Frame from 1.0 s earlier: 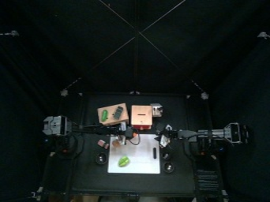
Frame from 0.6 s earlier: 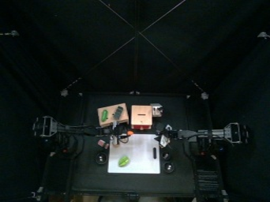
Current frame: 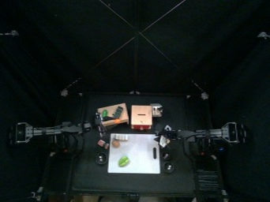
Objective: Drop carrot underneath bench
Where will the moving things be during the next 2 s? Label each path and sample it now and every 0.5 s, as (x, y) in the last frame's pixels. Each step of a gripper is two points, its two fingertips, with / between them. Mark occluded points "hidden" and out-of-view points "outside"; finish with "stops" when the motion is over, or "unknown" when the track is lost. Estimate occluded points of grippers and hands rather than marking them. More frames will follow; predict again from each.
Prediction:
orange toy carrot: (118, 121) (108, 126) (105, 137) (105, 138) (112, 131)
robot's left gripper: (113, 118)/(115, 126) (108, 128)/(108, 136) (105, 134)/(105, 142) stops

